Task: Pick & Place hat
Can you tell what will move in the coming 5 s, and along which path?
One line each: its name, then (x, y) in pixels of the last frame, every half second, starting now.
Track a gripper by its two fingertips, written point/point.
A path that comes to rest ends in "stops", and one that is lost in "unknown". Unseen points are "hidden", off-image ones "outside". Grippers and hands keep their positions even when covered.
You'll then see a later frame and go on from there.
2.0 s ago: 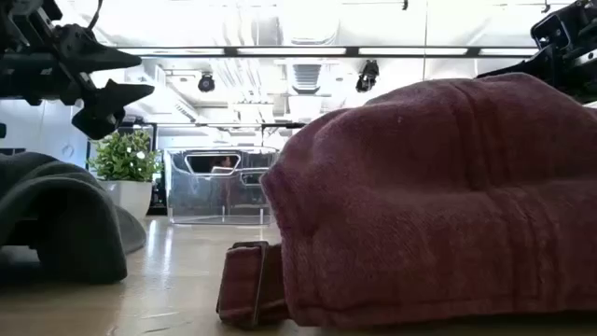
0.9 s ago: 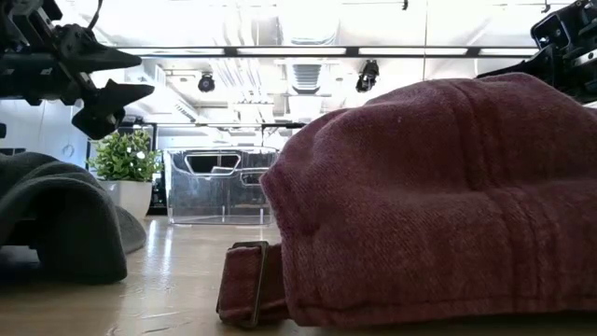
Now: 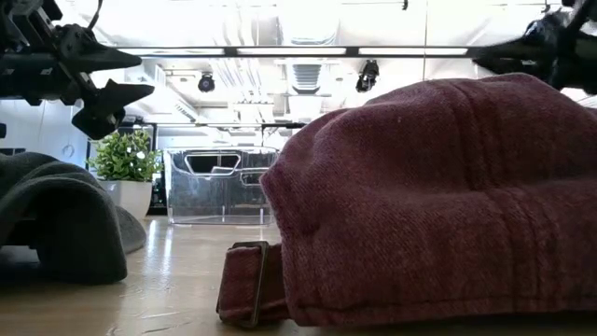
robot's left gripper: (149, 96)/(139, 72) (149, 97)/(139, 73) (149, 97)/(139, 74) (149, 98)/(139, 75) (149, 98)/(139, 75) (152, 93)/(150, 63) (146, 101)/(145, 70) (66, 181)/(64, 152) (59, 212)/(49, 187) (40, 210)/(25, 176) (28, 193)/(13, 163)
robot's right gripper: (474, 53)/(472, 58) outside (433, 40)/(433, 45) (478, 106)/(481, 113) (290, 82)/(301, 114) (234, 84)/(247, 120) (265, 102)/(281, 135) (297, 112)/(313, 145) (298, 111)/(313, 145) (284, 79)/(300, 119) (267, 85)/(285, 121)

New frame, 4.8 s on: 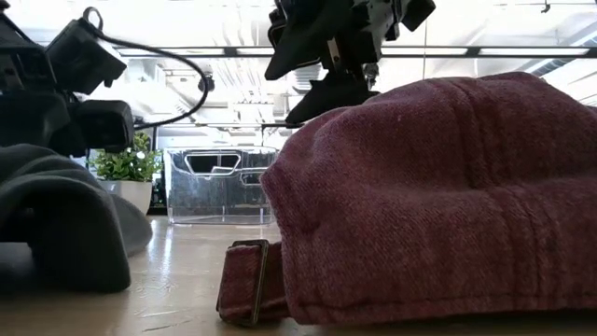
dark gray baseball cap: (49, 218) (67, 213) (215, 42) (224, 56) (263, 38) (302, 20) (340, 2) hidden hidden hidden hidden
robot's left gripper: (46, 203)/(28, 164) outside outside (159, 25)/(159, 24) (178, 34)/(178, 34) outside outside outside outside outside outside
robot's right gripper: (269, 81)/(286, 119) (266, 88)/(283, 123) (278, 21)/(293, 58) outside/(367, 15) (336, 44)/(353, 57) (350, 26)/(365, 38) outside/(320, 8) outside outside outside outside

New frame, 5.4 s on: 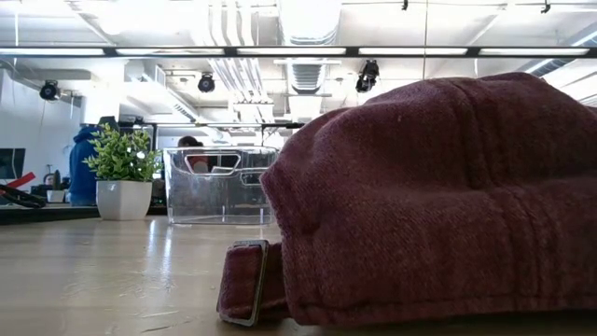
dark gray baseball cap: hidden (254, 35) (248, 61) (240, 105) (254, 54) (263, 45) (298, 55) (293, 59) (259, 100) (202, 134) (135, 163)
robot's left gripper: outside outside (202, 38)/(202, 37) (192, 62)/(192, 62) (203, 17)/(203, 16) (208, 3)/(208, 0) (213, 28)/(219, 8) (217, 47)/(223, 39) (177, 108)/(179, 88) (163, 148)/(162, 125) (111, 163)/(99, 144)
robot's right gripper: outside outside (325, 38)/(339, 54) (260, 63)/(273, 83) (246, 28)/(258, 58) (248, 15)/(254, 30) (273, 38)/(274, 39) (291, 23)/(291, 24) (303, 53)/(304, 54) (187, 28)/(196, 46) outside

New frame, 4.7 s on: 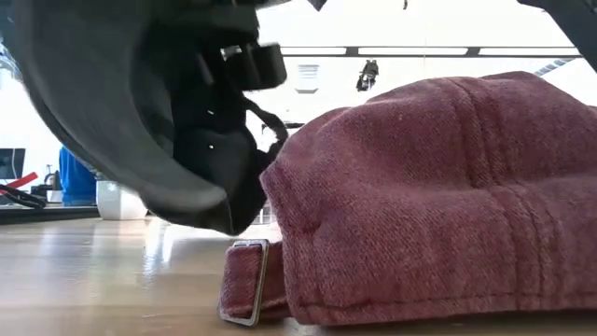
dark gray baseball cap: (149, 121) (126, 191) (114, 207) (127, 197) (128, 194) (121, 196) (108, 204) (100, 204) (95, 198) (97, 203) (101, 210)
robot's left gripper: (158, 169)/(155, 150) (69, 144)/(54, 119) (90, 24)/outside (53, 182)/(35, 144) (79, 219)/(74, 196) (87, 195)/(81, 167) (105, 139)/(100, 112) (108, 192)/(108, 180) (71, 202)/(58, 189) (100, 178)/(95, 162) outside
robot's right gripper: outside outside/(182, 28) (220, 55)/(243, 82) (224, 135)/(233, 141) (156, 121)/(159, 125) (124, 231)/(128, 235) (114, 211)/(119, 213) (102, 158)/(106, 160) (129, 198)/(132, 200) (134, 142)/(138, 144) (158, 204)/(173, 211)

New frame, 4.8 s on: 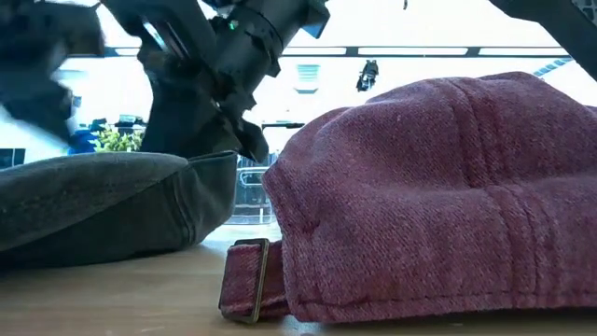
dark gray baseball cap: (101, 209) (101, 210) (102, 212) (103, 213) (101, 208) (103, 207) (104, 211) (109, 209) (133, 177) (165, 120) (181, 94)
maroon baseball cap: (452, 202) (452, 202) (452, 202) (452, 202) (452, 202) (452, 202) (452, 202) (452, 200) (442, 198) (428, 195) (428, 194)
robot's left gripper: (65, 146)/(59, 130) outside (76, 187)/(74, 166) outside (13, 179)/(9, 138) (77, 148)/(72, 109) (72, 151)/(64, 113) (45, 198)/(26, 167) (55, 166)/(55, 165) (121, 69)/(121, 69) (144, 62)/(144, 62)
robot's right gripper: (144, 177)/(156, 184) (153, 211)/(169, 218) (147, 230)/(165, 238) (162, 196)/(178, 206) (152, 113)/(180, 149) (124, 86)/(164, 131) (207, 42)/(248, 88) (210, 64)/(263, 112) (218, 47)/(260, 93) (258, 33)/(285, 59) (238, 4)/(258, 29)

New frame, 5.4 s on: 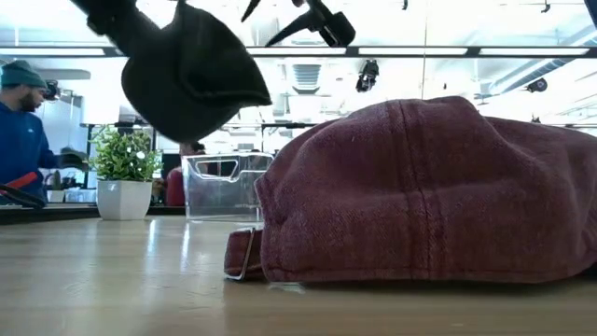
dark gray baseball cap: (193, 73) (202, 74) (213, 78) (224, 83) (231, 87) (238, 96) (258, 116) (255, 138) (257, 164) (264, 171) (271, 177)
clear plastic bin: (236, 188) (236, 188) (236, 188) (236, 188) (236, 188) (236, 188) (236, 188) (236, 188) (240, 187) (249, 186) (257, 186)
robot's left gripper: (161, 56)/(161, 56) (172, 62)/(172, 62) (192, 56)/(192, 57) (200, 58)/(200, 58) (208, 60)/(208, 61) (210, 62)/(212, 68) (187, 55)/(194, 59) (141, 76)/(151, 77) (133, 92)/(144, 91) (135, 97)/(147, 96) (143, 95)/(156, 93)
robot's right gripper: (246, 25)/(266, 47) (246, 21)/(261, 43) (252, 16)/(261, 36) (246, 38)/(256, 57) (231, 48)/(238, 64) (242, 65)/(242, 65) (260, 85)/(260, 86) (251, 114)/(251, 114) (264, 142)/(264, 142) (289, 157)/(289, 157) (287, 156)/(287, 158)

